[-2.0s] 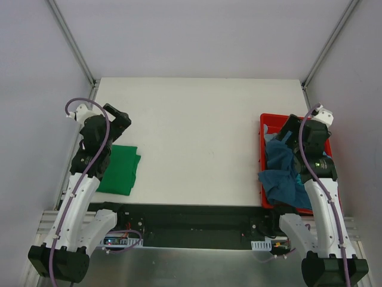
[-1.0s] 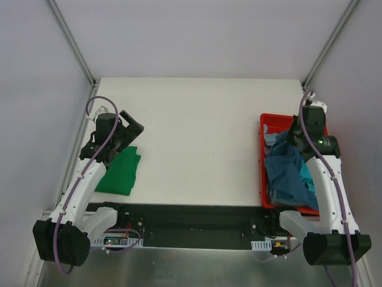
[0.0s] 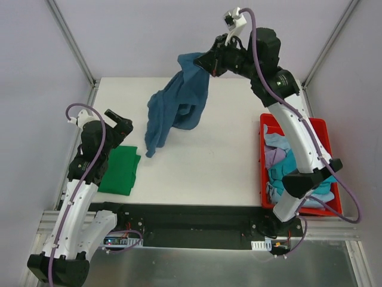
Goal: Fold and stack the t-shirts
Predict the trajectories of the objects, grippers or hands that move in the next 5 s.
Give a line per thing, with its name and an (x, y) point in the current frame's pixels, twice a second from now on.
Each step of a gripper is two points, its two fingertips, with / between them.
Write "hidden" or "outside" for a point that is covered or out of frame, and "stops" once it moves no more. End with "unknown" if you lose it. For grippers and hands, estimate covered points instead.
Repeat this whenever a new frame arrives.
dark blue t-shirt: (178, 102) (200, 145) (200, 145) (200, 145) (200, 145) (200, 142) (198, 140) (197, 140) (197, 140) (190, 131) (184, 116)
robot's left gripper: (114, 135)/(129, 120) (135, 147)/(151, 135) (150, 176)/(169, 170) (163, 187)/(177, 186) (166, 184)/(167, 184) (150, 164)/(151, 164) (144, 157)/(145, 157) (144, 159)/(145, 158) (144, 160)/(144, 160) (134, 104)/(134, 104) (95, 70)/(95, 69)
robot's right gripper: (196, 60)/(196, 60) (233, 126)/(253, 125) (240, 145)/(261, 145) (238, 151)/(258, 151) (240, 154)/(260, 154) (233, 163)/(254, 160) (234, 172)/(251, 170) (242, 173)/(252, 173) (247, 171)/(247, 171) (260, 117)/(260, 117) (294, 79)/(294, 79)

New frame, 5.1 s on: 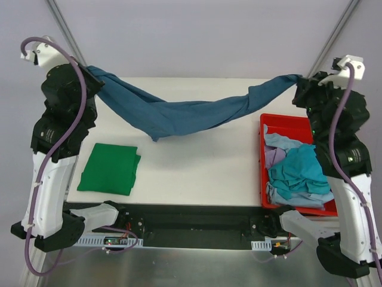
dark blue t-shirt: (182, 112) (184, 132) (203, 149) stops
robot's left gripper: (85, 69)/(85, 69) (94, 62)/(94, 62) (149, 105)/(165, 104) (154, 150)/(171, 146) (163, 161)/(172, 159) (166, 163)/(170, 162) (166, 157)/(167, 157) (176, 155)/(176, 155) (188, 146)/(189, 145) (180, 154)/(185, 154) (181, 151)/(188, 151)
robot's right gripper: (301, 78)/(301, 78) (302, 90)/(302, 90) (277, 118)/(277, 118) (272, 125)/(272, 125) (271, 129)/(271, 129) (271, 130)/(271, 130) (272, 130)/(272, 130) (269, 134)/(269, 134) stops

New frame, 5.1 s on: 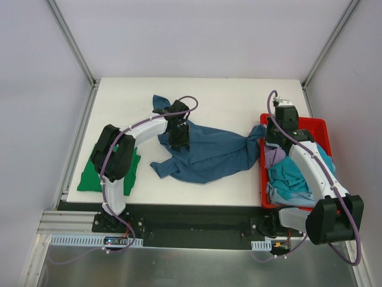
dark blue t-shirt: (204, 149) (204, 149) (204, 149) (203, 139) (202, 124) (171, 118) (188, 142) (197, 162) (196, 160) (195, 158) (192, 152)
robot's left gripper: (181, 151)/(189, 150) (181, 151)/(190, 151) (184, 152)/(185, 152) (170, 131)/(171, 131) (108, 64)/(109, 64) (31, 64)/(32, 64) (101, 42)/(103, 42) (122, 101)/(141, 99) (132, 104)/(152, 98) (140, 121)/(157, 117) (129, 110)/(144, 101)
robot's right gripper: (269, 136)/(269, 136) (269, 136)/(269, 136) (270, 136)/(270, 136) (272, 132)/(272, 132) (293, 87)/(293, 87) (344, 77)/(344, 77) (295, 34)/(295, 34) (222, 99)/(238, 100) (227, 113)/(244, 114) (222, 127)/(239, 129) (211, 113)/(227, 117)

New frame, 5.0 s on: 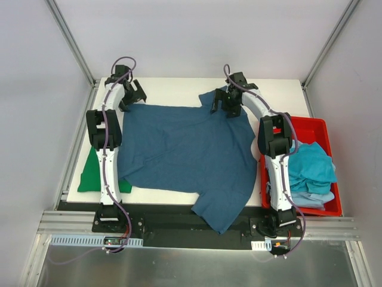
dark blue t-shirt: (192, 152) (191, 143) (193, 139) stops
folded green t-shirt: (109, 169) (109, 166) (110, 164) (110, 164) (109, 164) (103, 163) (97, 161) stops
robot's left gripper: (129, 110)/(144, 101) (131, 104)/(145, 93) (134, 99)/(148, 90) (112, 133)/(128, 118) (104, 166)/(114, 148) (93, 163)/(103, 146) (99, 147)/(112, 131) (124, 174)/(139, 157) (121, 184)/(130, 172) (120, 182)/(125, 174) (122, 173)/(127, 167)
robot's right gripper: (211, 113)/(227, 117) (210, 100)/(225, 104) (221, 91)/(235, 96) (206, 115)/(223, 116) (211, 151)/(227, 151) (216, 149)/(233, 150) (215, 145)/(232, 145) (220, 155)/(238, 154) (222, 157)/(240, 155) (223, 159)/(241, 156) (224, 160)/(242, 157)

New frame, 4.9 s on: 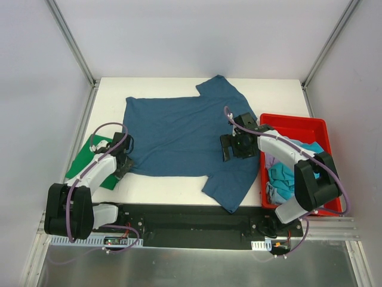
dark blue t-shirt: (195, 139) (195, 139) (195, 139) (195, 139) (195, 140) (195, 140) (194, 137) (194, 133) (193, 130) stops
robot's left gripper: (121, 175)/(127, 168) (125, 168)/(125, 168) (126, 164)/(127, 163) (128, 167)/(128, 166) (129, 168)/(129, 167) (127, 175)/(127, 175) (125, 177)/(125, 176) (127, 162)/(127, 161) (129, 153)/(130, 153) (130, 148)/(130, 147) (123, 143)/(131, 135)
robot's right gripper: (224, 160)/(242, 157) (225, 161)/(243, 158) (225, 180)/(243, 173) (219, 209)/(231, 200) (227, 204)/(232, 201) (236, 202)/(236, 202) (240, 190)/(240, 190) (237, 151)/(237, 151) (236, 132)/(236, 132) (235, 124)/(235, 124) (227, 120)/(239, 113)

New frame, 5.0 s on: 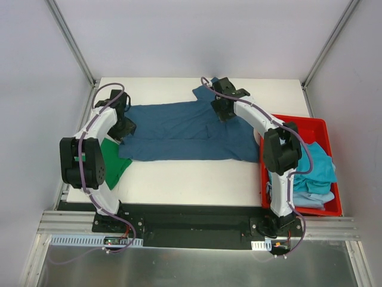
dark blue t-shirt: (192, 127) (192, 127) (191, 128) (190, 129) (192, 127) (196, 123) stops
folded green t-shirt: (100, 165) (99, 165) (97, 166) (96, 167) (99, 163) (102, 154) (100, 154) (100, 157) (100, 155) (98, 152) (98, 149)
robot's left gripper: (123, 143)/(131, 134) (134, 142)/(149, 129) (136, 150)/(151, 139) (125, 147)/(140, 134) (108, 172)/(117, 153) (114, 155)/(119, 136) (107, 160)/(110, 140) (106, 158)/(114, 139) (120, 149)/(131, 133) (117, 137)/(127, 122) (119, 123)/(132, 107)
robot's right gripper: (227, 119)/(239, 112) (225, 130)/(244, 126) (226, 141)/(244, 141) (227, 139)/(244, 141) (228, 137)/(245, 140) (232, 134)/(249, 138) (237, 133)/(254, 137) stops

